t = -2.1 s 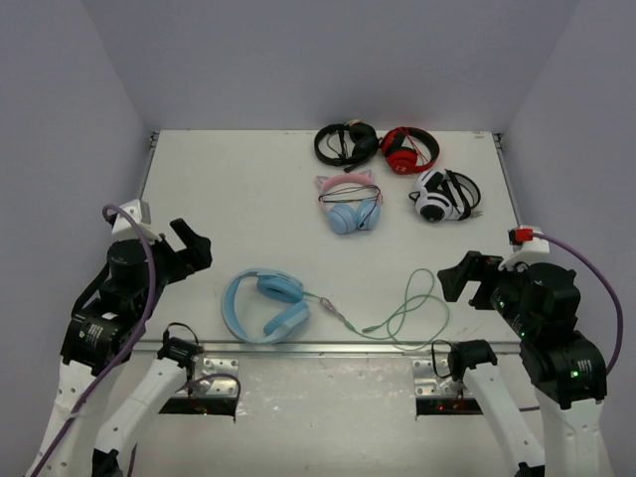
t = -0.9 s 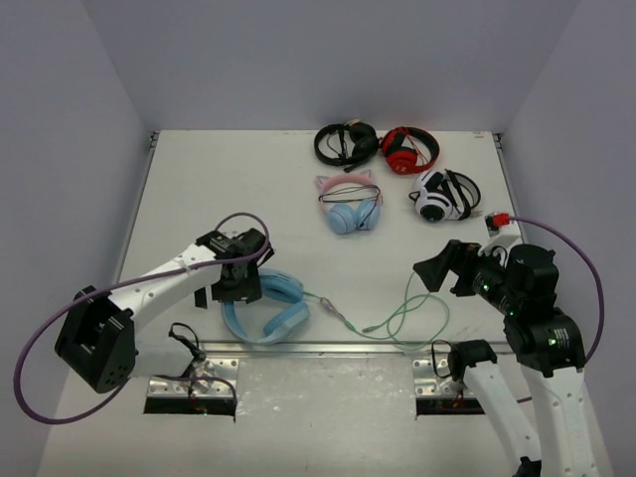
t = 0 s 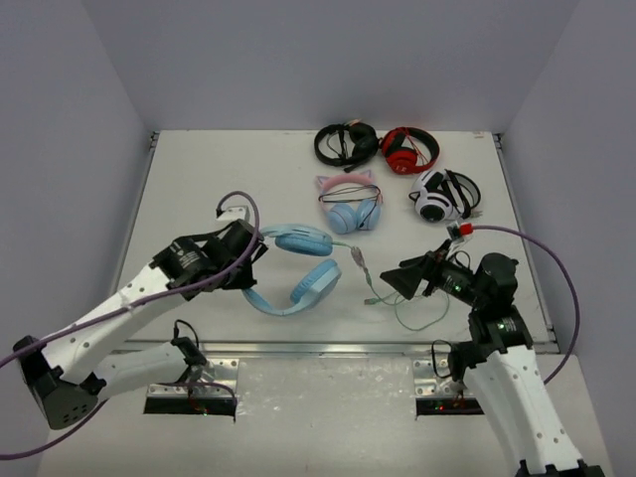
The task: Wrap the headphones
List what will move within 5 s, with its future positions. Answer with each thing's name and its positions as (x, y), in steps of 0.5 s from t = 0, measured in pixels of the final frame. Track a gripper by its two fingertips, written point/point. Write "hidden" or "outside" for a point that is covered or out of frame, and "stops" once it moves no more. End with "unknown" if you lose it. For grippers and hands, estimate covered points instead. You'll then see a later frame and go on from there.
light blue headphones: (294, 268) (286, 223) (278, 178) (270, 133) (294, 141) (299, 143) (292, 136) (272, 124) (213, 100) (239, 122) (306, 154)
green headphone cable: (393, 289) (373, 269) (355, 255) (338, 241) (352, 243) (356, 242) (356, 238) (355, 230) (347, 215) (327, 234) (332, 253)
robot's left gripper: (246, 278)/(249, 278) (234, 218)/(237, 217) (176, 131)/(179, 130) (193, 132)/(197, 131) (236, 148)/(239, 148) (241, 149)/(244, 149) (230, 146)/(233, 146) (212, 137)/(215, 137) (141, 124)/(144, 123) (188, 126)/(191, 125) (261, 170)/(264, 170)
robot's right gripper: (382, 273)/(399, 263) (341, 286)/(350, 273) (348, 277)/(361, 267) (369, 268)/(388, 258) (347, 274)/(363, 247) (346, 264)/(363, 246) (358, 271)/(377, 265) (370, 282)/(370, 282) (387, 295)/(387, 295) (396, 255)/(425, 257) (351, 271)/(364, 250)

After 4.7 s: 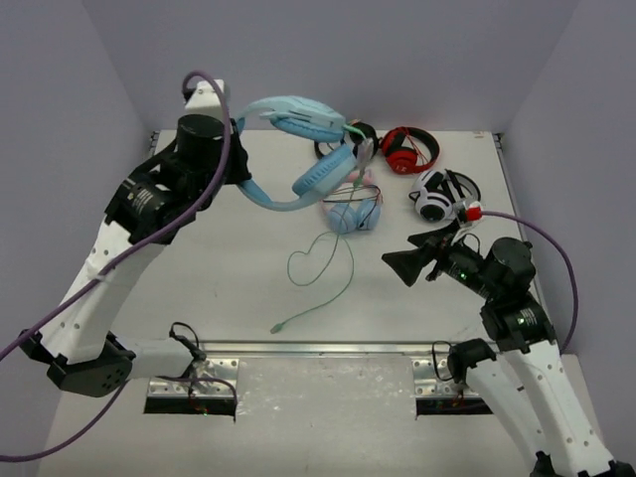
light blue headphones: (300, 151) (311, 157) (310, 156) (306, 163) (317, 200) (327, 238) (335, 264) (338, 263) stops
green headphone cable: (328, 250) (335, 256) (338, 258) (339, 258) (355, 266) (372, 274) (382, 279) (379, 276) (373, 275) stops
robot's left gripper: (240, 153)/(243, 153) (266, 170)/(269, 170) (251, 160)/(254, 160) (252, 164)/(254, 164) (237, 169)/(240, 169) (273, 225)/(275, 226) (297, 247)/(299, 248) stops
robot's right gripper: (384, 254)/(407, 238) (338, 267)/(344, 258) (358, 259)/(358, 259) (341, 265)/(360, 247) (382, 247)/(382, 247) (401, 209)/(401, 209) (360, 217)/(360, 217) (379, 214)/(379, 214) (378, 213)/(378, 213) (366, 222)/(366, 222) (372, 222)/(372, 222)

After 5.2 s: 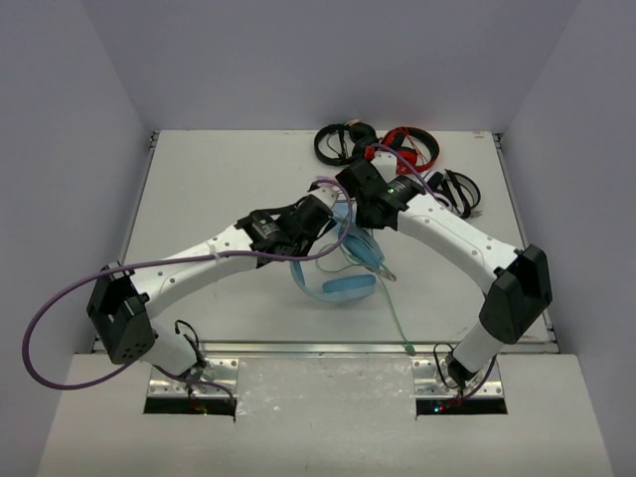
light blue headphones: (338, 258) (337, 261) (337, 260) (335, 261) (333, 265) (328, 265) (319, 251) (327, 240) (335, 212) (323, 172) (292, 125)
green headphone cable: (369, 272) (367, 273) (366, 272) (360, 273) (359, 274) (357, 273) (354, 269) (357, 258) (357, 226) (337, 182) (303, 166)
robot's left gripper: (299, 241)/(301, 243) (298, 241)/(300, 242) (299, 241)/(301, 242) (296, 244)/(298, 245) (294, 250)/(296, 251) (287, 250)/(289, 252) (276, 226)/(280, 228) (290, 219)/(294, 221) (292, 190)/(295, 192) (274, 160)/(278, 160) (233, 140)/(237, 138)
robot's right gripper: (373, 219)/(373, 219) (371, 220)/(371, 220) (363, 220)/(363, 220) (362, 214)/(362, 214) (361, 216)/(361, 216) (366, 211)/(366, 211) (375, 239)/(375, 239) (355, 221)/(362, 219) (314, 226)/(326, 213) (287, 231)/(294, 221) (293, 275)/(293, 275)

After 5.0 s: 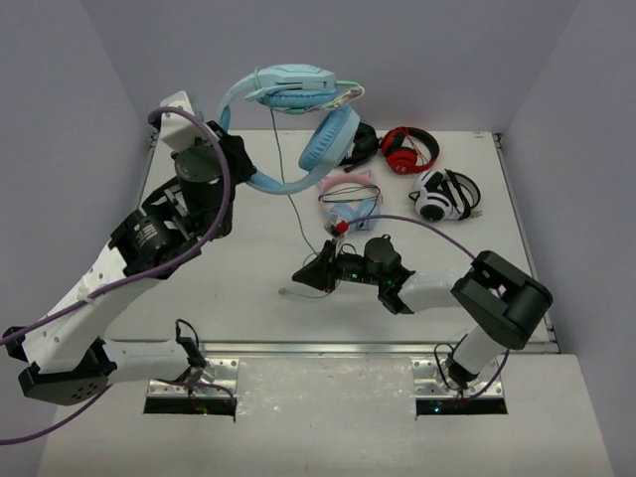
light blue headphones: (293, 125) (279, 129) (299, 202) (339, 259) (345, 271) (332, 252) (328, 207) (305, 144) (303, 120) (293, 174) (263, 173)
green headphone cable: (303, 164) (307, 211) (324, 233) (353, 267) (355, 257) (346, 248) (328, 209) (304, 152) (296, 146) (295, 183) (272, 193)
robot's left gripper: (233, 140)/(237, 138) (222, 142)/(226, 141) (253, 205)/(256, 205) (296, 247)/(299, 248) (309, 251)/(311, 253) (279, 226)/(283, 227) (277, 184)/(281, 185) (247, 141)/(251, 140) (235, 128)/(238, 126) (234, 187)/(237, 187) (217, 197)/(219, 196)
robot's right gripper: (293, 275)/(293, 275) (307, 290)/(307, 290) (324, 229)/(324, 229) (341, 203)/(341, 203) (354, 183)/(354, 183) (344, 194)/(344, 194) (320, 212)/(322, 210) (293, 237)/(294, 235) (299, 281)/(299, 281) (317, 248)/(317, 248) (332, 257)/(332, 257)

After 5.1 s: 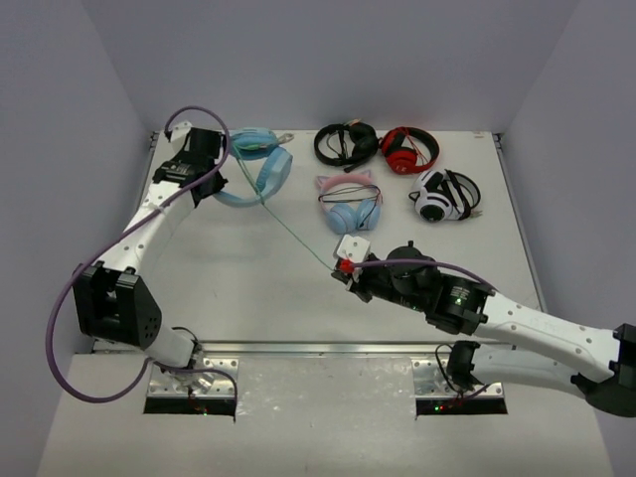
light blue headphones: (252, 166) (274, 192) (318, 230) (341, 250) (348, 253) (341, 240) (329, 217) (308, 200) (286, 188) (270, 157) (266, 139)
green headphone cable: (263, 193) (280, 198) (316, 226) (338, 247) (346, 250) (343, 237) (329, 215) (309, 196) (289, 181) (270, 149) (263, 132)
robot's left gripper: (208, 187)/(210, 185) (225, 204)/(228, 203) (279, 232)/(281, 233) (299, 234)/(302, 235) (302, 237)/(305, 238) (295, 227)/(297, 228) (299, 208)/(301, 209) (292, 183)/(294, 184) (249, 169)/(251, 170) (240, 158)/(242, 158) (238, 145)/(242, 144)
robot's right gripper: (333, 273)/(333, 273) (317, 249)/(317, 249) (333, 191)/(333, 191) (335, 195)/(335, 195) (349, 192)/(349, 192) (358, 188)/(365, 181) (384, 177)/(402, 171) (398, 203)/(418, 201) (379, 262)/(400, 251) (377, 277)/(397, 265) (379, 284)/(399, 272)

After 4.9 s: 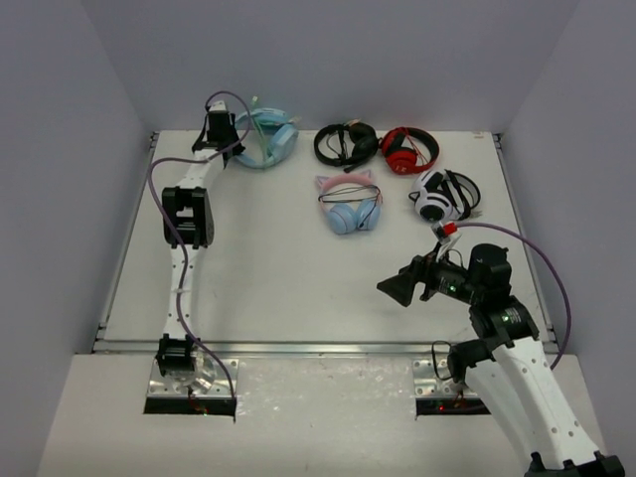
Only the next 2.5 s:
robot's left gripper: (236, 146)/(238, 145) (240, 148)/(252, 145) (226, 130)/(245, 124) (202, 177)/(234, 164) (173, 227)/(208, 212) (167, 244)/(204, 230)
robot's right gripper: (379, 284)/(398, 271) (379, 284)/(399, 273) (379, 286)/(399, 275) (393, 267)/(421, 261) (420, 255)/(456, 257) (427, 262)/(463, 262)

